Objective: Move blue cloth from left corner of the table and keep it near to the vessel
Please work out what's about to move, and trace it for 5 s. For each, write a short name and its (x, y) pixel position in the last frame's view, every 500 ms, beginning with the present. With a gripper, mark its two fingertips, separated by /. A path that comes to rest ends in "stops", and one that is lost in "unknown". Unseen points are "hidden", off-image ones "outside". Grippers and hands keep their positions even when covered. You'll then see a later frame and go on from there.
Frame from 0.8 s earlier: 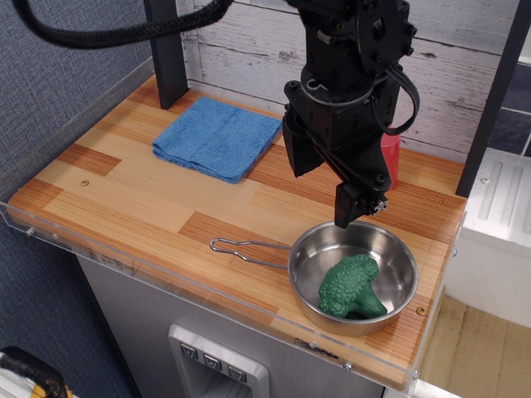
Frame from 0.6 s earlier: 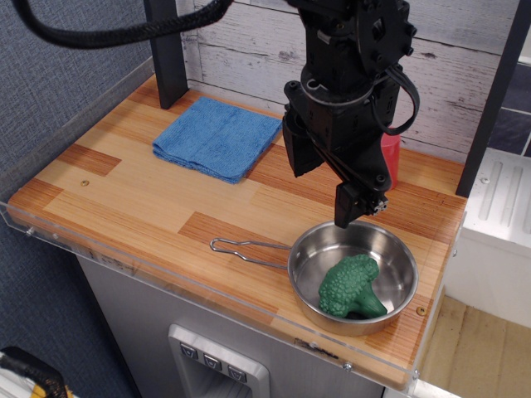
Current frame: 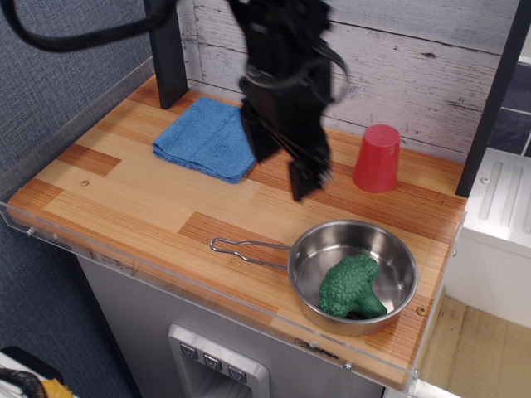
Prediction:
folded blue cloth: (217, 138) (217, 138) (217, 138) (217, 138) (215, 148) (210, 173) (205, 197) (205, 219) (210, 239) (208, 227) (206, 215)
black robot gripper: (263, 157)/(300, 197) (212, 123)/(247, 149) (208, 127)/(232, 144) (205, 130)/(218, 138) (201, 142)/(207, 145) (195, 166)/(201, 169) (190, 190)/(196, 193) (190, 210)/(196, 214) (195, 228)/(201, 231) (192, 202)/(207, 214) (187, 177)/(217, 200)

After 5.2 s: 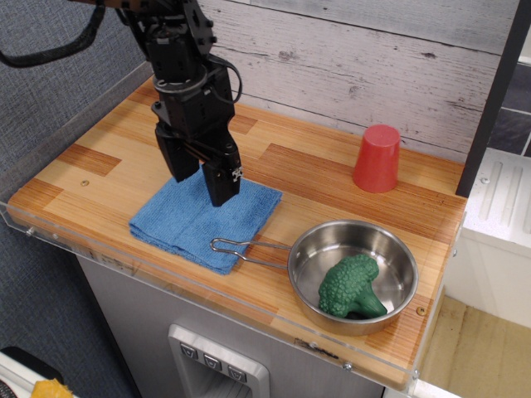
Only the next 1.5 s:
black robot gripper: (183, 177)/(220, 203) (205, 140)/(241, 167) (220, 97)/(257, 126) (218, 67)/(261, 101)

